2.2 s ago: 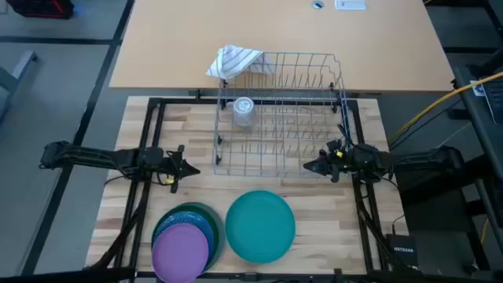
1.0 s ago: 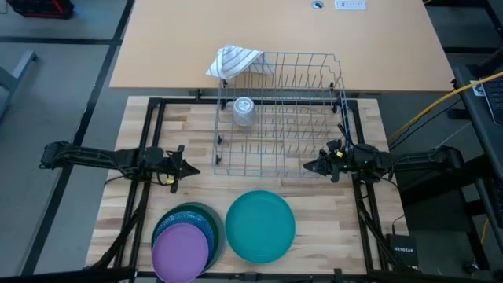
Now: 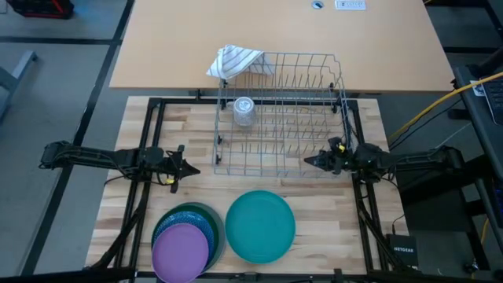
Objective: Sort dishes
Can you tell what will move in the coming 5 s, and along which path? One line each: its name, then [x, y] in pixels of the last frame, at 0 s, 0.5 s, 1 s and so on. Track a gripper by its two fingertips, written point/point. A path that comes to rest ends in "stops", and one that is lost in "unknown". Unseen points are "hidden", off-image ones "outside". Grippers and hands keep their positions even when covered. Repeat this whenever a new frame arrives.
robot's right gripper: [305, 160]/[304, 159] [319, 156]/[317, 155] [283, 169]/[282, 167] [271, 182]/[271, 180] [282, 210]/[282, 208] [282, 222]/[283, 221] [283, 219]/[285, 219] [275, 219]/[280, 218] [281, 212]/[289, 210] stops

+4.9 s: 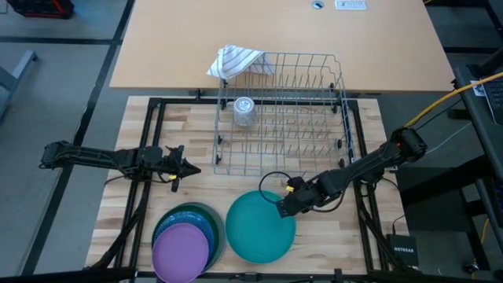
teal plate: [260, 226] [260, 226] [256, 222] [252, 217] [250, 210] [253, 176] [265, 119] [293, 69] [326, 47] [337, 55] [339, 64]
robot's right gripper: [286, 212]/[293, 209] [285, 210]/[290, 208] [286, 208]/[286, 208] [282, 209]/[282, 209] [284, 197]/[284, 197] [296, 167]/[296, 167] [307, 113]/[307, 113] [330, 72]/[331, 72] [367, 48]/[367, 48] [367, 59]/[367, 59] [362, 63]/[362, 63]

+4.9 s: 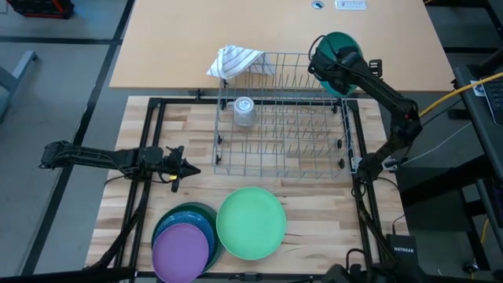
teal plate: [339, 64] [338, 63] [333, 65] [330, 65] [327, 65] [325, 65] [325, 63] [314, 64] [308, 73] [299, 79] [292, 81]
robot's left gripper: [201, 172]/[201, 172] [201, 172]/[201, 172] [198, 161]/[198, 161] [235, 139]/[235, 139] [301, 109]/[303, 115] [320, 108]/[323, 118] [320, 111]/[322, 121] [315, 102]/[318, 112] [311, 99]/[314, 108] [306, 97]/[309, 105] [305, 101]/[305, 102]
robot's right gripper: [364, 63]/[364, 63] [362, 62]/[363, 62] [360, 64]/[361, 64] [359, 66]/[359, 66] [356, 70]/[356, 70] [352, 75]/[352, 75] [351, 67]/[352, 67] [343, 71]/[343, 71] [336, 76]/[336, 76] stops

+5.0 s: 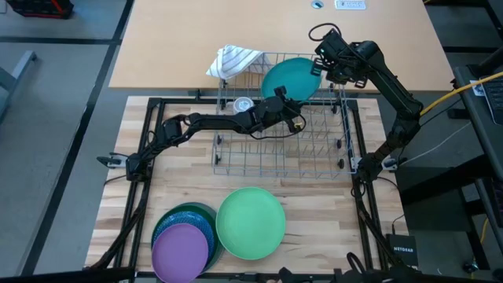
teal plate: [292, 81] [302, 78] [311, 76] [304, 74] [301, 72] [304, 71] [307, 69] [305, 71] [304, 73] stops
robot's left gripper: [305, 101]/[305, 102] [309, 91]/[309, 91] [311, 80]/[311, 80] [297, 62]/[297, 62] [295, 57]/[295, 57] [300, 53]/[300, 53] [299, 52]/[299, 52] [297, 53]/[297, 53] stops
robot's right gripper: [335, 77]/[336, 77] [361, 61]/[362, 61] [378, 61]/[378, 61] [373, 60]/[373, 60] [358, 50]/[358, 50] [354, 50]/[354, 50] [354, 50]/[354, 50] [354, 50]/[354, 50] [354, 50]/[354, 50] [351, 52]/[352, 52] [355, 81]/[355, 81]

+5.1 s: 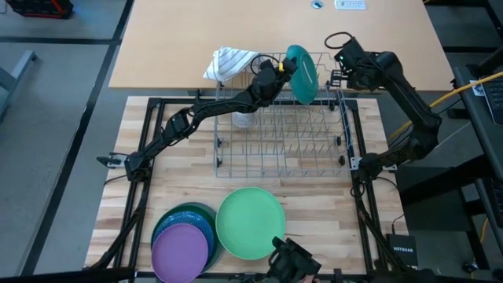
robot's right gripper: [355, 83]/[356, 83] [352, 88]/[352, 88] [351, 94]/[351, 94] [340, 105]/[340, 105] [338, 97]/[338, 97] [341, 97]/[341, 97] [349, 108]/[350, 108] [370, 129]/[370, 129] [353, 136]/[353, 136] [346, 141]/[346, 141] [344, 142]/[344, 142]

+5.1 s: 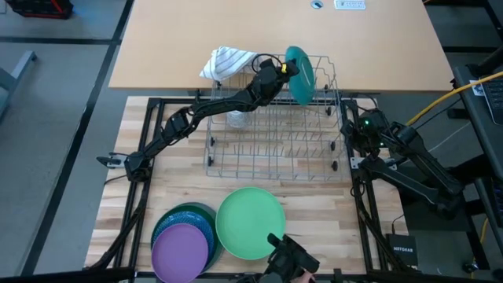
robot's left gripper: [294, 58]/[295, 57] [296, 60]/[299, 59] [296, 59]/[301, 58] [298, 65]/[304, 67] [299, 71]/[305, 73] [297, 75]/[301, 77] [298, 74]/[302, 77] [285, 81]/[290, 86] [262, 109]/[263, 117] [266, 161]/[262, 172] [281, 188]/[275, 198]
robot's right gripper: [344, 143]/[344, 143] [344, 143]/[344, 143] [344, 143]/[344, 143] [344, 143]/[344, 143] [344, 143]/[344, 143] [344, 143]/[344, 143] [344, 143]/[344, 143] [344, 143]/[344, 143] [348, 136]/[348, 137] [357, 134]/[357, 134] [357, 135]/[357, 135]

